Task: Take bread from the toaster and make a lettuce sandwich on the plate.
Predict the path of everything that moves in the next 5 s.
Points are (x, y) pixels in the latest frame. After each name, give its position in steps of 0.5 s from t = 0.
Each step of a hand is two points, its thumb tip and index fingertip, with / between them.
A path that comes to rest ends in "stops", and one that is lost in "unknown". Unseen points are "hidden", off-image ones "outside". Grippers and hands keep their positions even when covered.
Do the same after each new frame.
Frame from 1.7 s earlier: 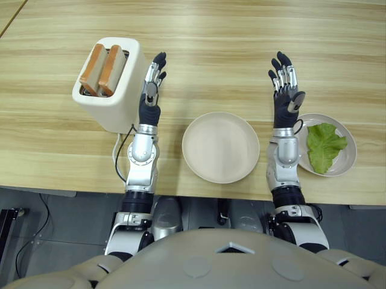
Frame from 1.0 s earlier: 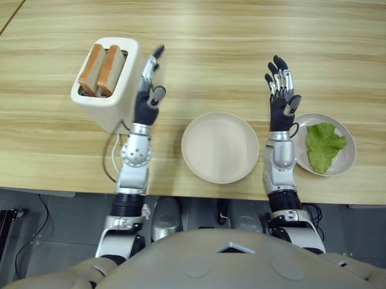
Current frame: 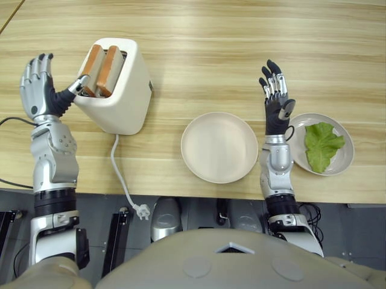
white bread slice: (98, 76) (98, 76) (98, 76) (84, 44) (124, 29) (214, 89) (225, 146) (224, 150) stops
left robot hand: (87, 76)/(51, 55) (89, 78)/(59, 55) (90, 79)/(67, 56) (70, 42)/(46, 27) (102, 21)/(84, 11) (192, 78)/(186, 64) (211, 133)/(207, 123) (210, 130)/(206, 115) (200, 114)/(194, 92) (196, 114)/(189, 94) (200, 119)/(194, 99)
right robot hand: (293, 101)/(273, 63) (291, 101)/(271, 63) (290, 101)/(269, 63) (287, 98)/(267, 60) (314, 87)/(299, 40) (368, 80)/(364, 25) (384, 92)/(385, 40) (380, 96)/(385, 43) (352, 121)/(365, 74) (320, 152)/(336, 118) (323, 152)/(338, 127)

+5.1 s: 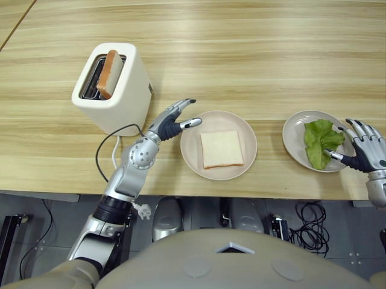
green lettuce leaf: (321, 143) (321, 143) (320, 142) (309, 119) (266, 102) (216, 135) (218, 148) (222, 146) stops
left robot hand: (201, 121)/(195, 101) (205, 123)/(200, 104) (205, 124)/(199, 106) (204, 123)/(199, 105) (199, 114)/(192, 97) (188, 102)/(180, 84) (188, 104)/(180, 87) (188, 106)/(180, 89) (190, 105)/(183, 85) (170, 77)/(154, 40) (134, 73)/(104, 42)
right robot hand: (324, 150)/(338, 127) (332, 149)/(338, 136) (334, 145)/(335, 135) (327, 122)/(328, 111) (287, 105)/(283, 92) (232, 130)/(227, 121) (231, 139)/(226, 130) (231, 145)/(223, 123) (244, 126)/(234, 99) (256, 104)/(250, 67) (263, 103)/(261, 64)

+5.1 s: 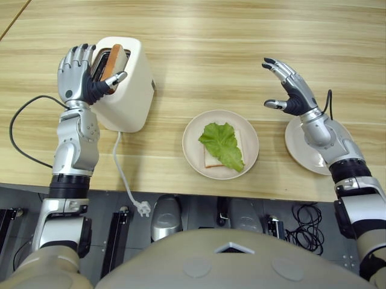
white bread slice: (115, 77) (115, 77) (114, 66) (137, 78) (177, 105) (217, 132) (223, 136) (221, 138) stops
green lettuce leaf: (222, 145) (222, 145) (222, 145) (222, 145) (222, 145) (222, 145) (222, 146) (221, 148) (220, 152) stops
left robot hand: (126, 73)/(94, 46) (124, 78)/(95, 52) (116, 66)/(96, 44) (135, 75)/(122, 57) (173, 97)/(163, 83) (210, 119)/(205, 109) (217, 122)/(212, 113) (215, 125)/(211, 116) (214, 114)/(210, 98) (208, 99)/(205, 77) (199, 112)/(203, 107)
right robot hand: (265, 104)/(262, 65) (265, 107)/(262, 69) (265, 109)/(264, 71) (269, 115)/(264, 72) (276, 123)/(263, 73) (282, 132)/(263, 74) (258, 159)/(235, 116) (240, 174)/(218, 141) (236, 176)/(217, 147) (238, 164)/(223, 139) (261, 127)/(256, 121)

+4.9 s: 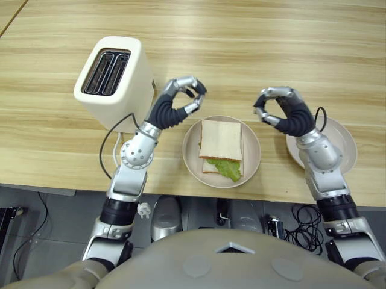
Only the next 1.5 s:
white bread slice: (222, 155) (222, 155) (223, 154) (229, 130)
white bread slice: (221, 140) (221, 140) (222, 139) (229, 116)
green lettuce leaf: (220, 154) (220, 154) (222, 152) (228, 129)
round beige plate: (221, 152) (221, 152) (223, 150) (229, 126)
left robot hand: (201, 98)/(205, 91) (189, 172)/(194, 170) (193, 190)/(195, 188) (203, 163)/(205, 161)
right robot hand: (261, 115)/(256, 108) (263, 174)/(259, 171) (262, 187)/(257, 185) (252, 169)/(248, 166)

